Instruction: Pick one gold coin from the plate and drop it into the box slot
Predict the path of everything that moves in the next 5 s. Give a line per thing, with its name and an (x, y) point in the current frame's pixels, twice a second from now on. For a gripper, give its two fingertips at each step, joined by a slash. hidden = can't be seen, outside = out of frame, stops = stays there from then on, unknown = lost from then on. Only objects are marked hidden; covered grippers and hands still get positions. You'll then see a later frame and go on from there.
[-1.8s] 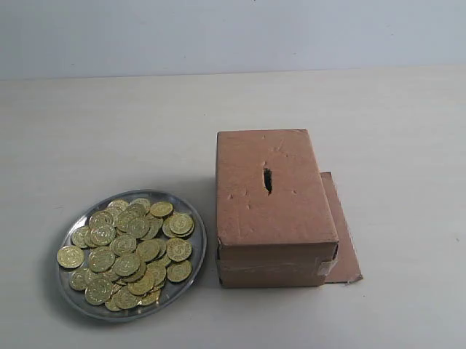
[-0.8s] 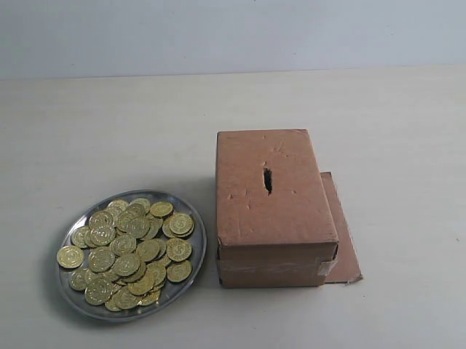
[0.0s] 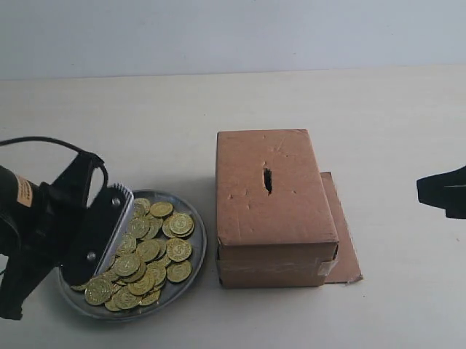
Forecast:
robot's left gripper: (101, 246)/(101, 246) (102, 236)/(82, 258) (97, 195)/(99, 220) (110, 237)/(108, 262) (112, 243)/(80, 292) (118, 229)/(81, 268) (122, 240)/(79, 272) (120, 241)/(79, 270) (122, 247)/(78, 269) (116, 240)/(73, 263) (110, 231)/(69, 258)

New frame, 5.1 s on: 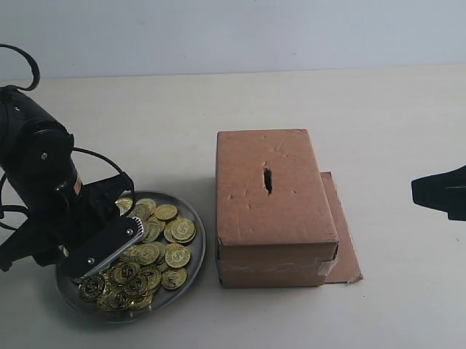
robot's left gripper: (108, 232)/(68, 260) (125, 224)/(86, 250) (135, 237)/(103, 254) (130, 240)/(94, 259) (123, 236)/(87, 253) (125, 235)/(89, 252) (127, 245)/(90, 260) (116, 254)/(77, 268) (126, 234)/(89, 249) (131, 239)/(96, 254) (136, 243)/(101, 258)

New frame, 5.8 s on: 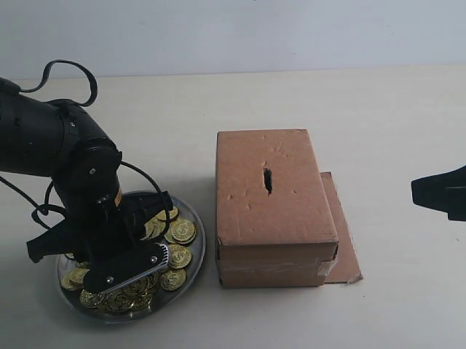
robot's left gripper: (134, 244)/(103, 257) (133, 209)/(107, 231) (149, 155)/(141, 192) (176, 148)/(174, 187) (173, 147)/(171, 185) (176, 147)/(173, 186) (177, 142)/(175, 180) (176, 142)/(175, 180) (161, 128)/(162, 199) (139, 182)/(139, 182) (131, 199)/(132, 200)
robot's right gripper: (415, 194)/(415, 194) (411, 191)/(412, 191) (354, 156)/(354, 156) (264, 173)/(265, 173) (169, 143)/(202, 163) (164, 150)/(194, 167) (157, 156)/(186, 173) (171, 163)/(174, 165) (224, 154)/(225, 154) (293, 154)/(294, 154) (269, 179)/(270, 179)

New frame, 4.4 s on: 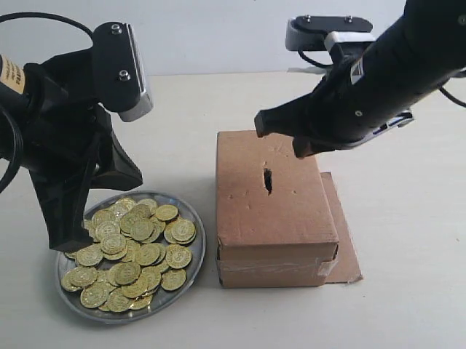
robot's left gripper: (135, 179)/(135, 180) (132, 198)/(132, 199) (131, 199)/(132, 200) (131, 199)/(132, 200) (131, 199)/(131, 200) (131, 199)/(131, 200) (120, 173)/(125, 195) outside outside (6, 243)/(6, 243) (6, 244)/(7, 244)
robot's right gripper: (297, 150)/(299, 150) (271, 179)/(272, 180) (266, 178)/(267, 178) (265, 179)/(266, 179) (264, 176)/(265, 176) (260, 177)/(277, 178) (270, 63)/(271, 63) outside outside outside outside

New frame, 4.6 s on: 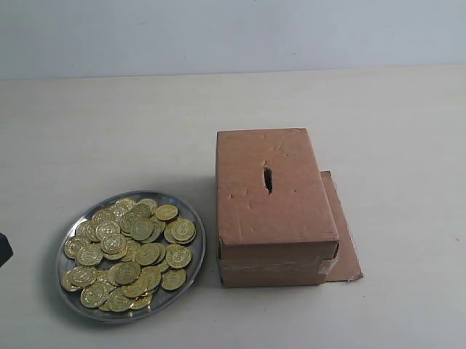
robot's left gripper: (6, 243)/(6, 243) (2, 240)/(2, 241) outside outside outside outside stops

